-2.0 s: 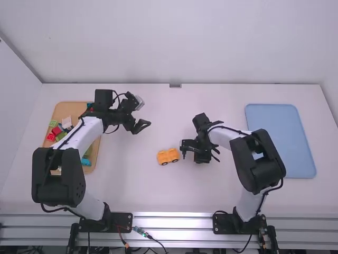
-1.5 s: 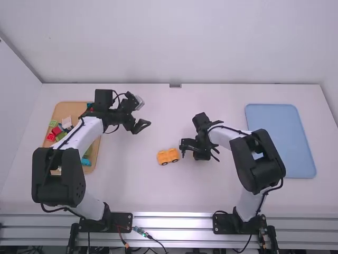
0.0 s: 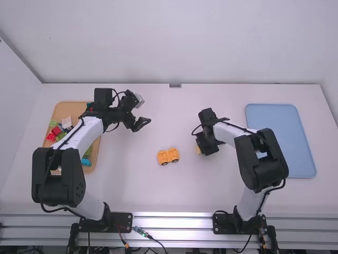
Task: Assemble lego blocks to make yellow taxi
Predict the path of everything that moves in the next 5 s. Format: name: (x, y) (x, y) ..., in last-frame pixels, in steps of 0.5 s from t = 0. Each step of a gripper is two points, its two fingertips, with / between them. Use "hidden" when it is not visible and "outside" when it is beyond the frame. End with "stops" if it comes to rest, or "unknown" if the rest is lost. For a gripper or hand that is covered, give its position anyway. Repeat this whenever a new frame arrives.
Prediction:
yellow lego brick: (201, 150) (198, 150) (194, 147) (195, 151) hidden hidden hidden hidden hidden (195, 151) (195, 151)
robot's left gripper: (139, 104)/(150, 120) (139, 104)/(150, 120) (139, 104)/(150, 120) (139, 104)/(150, 120) (139, 104)/(150, 120) (139, 106)/(150, 121) (140, 109)/(149, 126) (148, 116)/(152, 136) (162, 132)/(163, 154) (163, 144)/(167, 165) (165, 145)/(169, 164)
robot's right gripper: (200, 147)/(203, 151) (198, 148)/(200, 152) (192, 142)/(196, 146) (193, 149)/(198, 148) (196, 155)/(198, 150) (196, 154)/(195, 147) (195, 158)/(194, 139) (197, 141)/(197, 120) (197, 157)/(198, 135) (195, 156)/(197, 135) (193, 160)/(194, 140)

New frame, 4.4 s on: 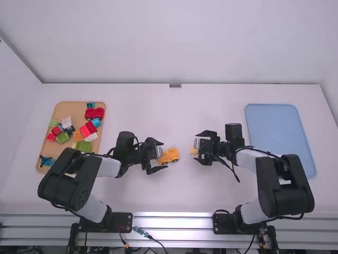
robot's left gripper: (163, 144)/(167, 166) (165, 145)/(169, 165) (165, 146)/(169, 165) (168, 146)/(171, 165) (168, 147)/(171, 165) (170, 152)/(171, 163) (171, 150)/(171, 161) stops
robot's right gripper: (194, 157)/(196, 136) (194, 162)/(194, 141) (194, 160)/(193, 139) (194, 160)/(192, 139) (193, 160)/(192, 140) (193, 161)/(192, 140) (193, 157)/(192, 140) (193, 156)/(193, 142) (192, 156)/(192, 142) stops

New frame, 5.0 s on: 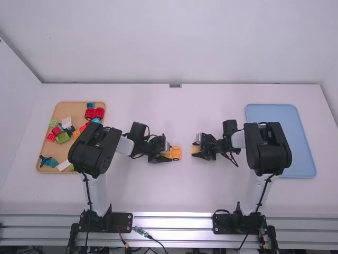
yellow lego brick: (196, 149) (196, 149) (192, 150) (186, 146) (181, 144) (178, 147) (176, 149) stops
robot's right gripper: (193, 154)/(193, 145) (193, 152)/(193, 147) (191, 151)/(191, 146) (185, 149)/(184, 143) (177, 149)/(177, 143) (175, 152)/(175, 147) stops

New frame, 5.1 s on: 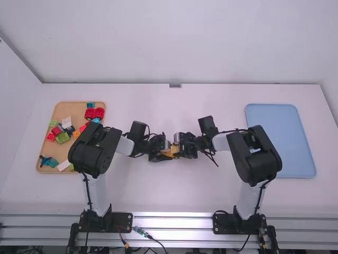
robot's right gripper: (174, 154)/(173, 144) (173, 152)/(172, 146) (172, 149)/(172, 149) (173, 148)/(173, 148) (175, 148)/(175, 148) (175, 149)/(175, 149) (178, 151)/(178, 151) (177, 150)/(177, 150) (176, 149)/(176, 149) (179, 150)/(179, 150) (189, 133)/(189, 130)

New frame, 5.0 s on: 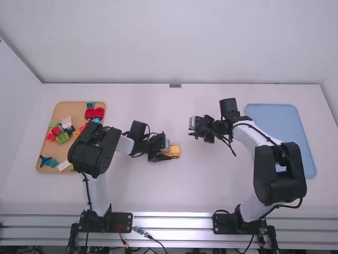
robot's left gripper: (171, 147)/(171, 157) (170, 145)/(171, 156) (169, 142)/(170, 161) (142, 134)/(148, 153) (104, 126)/(121, 137) (52, 136)/(76, 133) (57, 138)/(79, 133) (51, 150)/(73, 140) (54, 152)/(70, 145) (53, 149)/(68, 143) (58, 151)/(74, 145)
robot's right gripper: (189, 133)/(189, 130) (191, 143)/(192, 122) (191, 143)/(192, 122) (191, 142)/(192, 121) (190, 139)/(192, 118) (191, 137)/(193, 116) (192, 134)/(195, 114) stops

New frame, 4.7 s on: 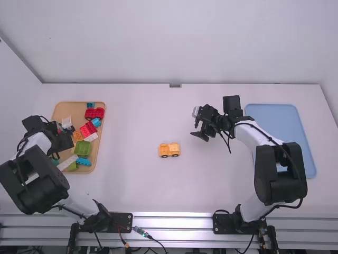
yellow lego brick: (74, 148) hidden hidden hidden hidden hidden hidden (77, 138) (103, 138) (126, 141) (136, 147)
robot's left gripper: (54, 148)/(71, 142) (59, 150)/(75, 145) (64, 147)/(80, 145) (65, 144)/(85, 144) (69, 147)/(82, 146) (72, 147)/(82, 147) (75, 147)/(80, 147) (71, 143)/(76, 143) (84, 130)/(89, 131) (130, 138)/(132, 143) (139, 145)/(140, 150)

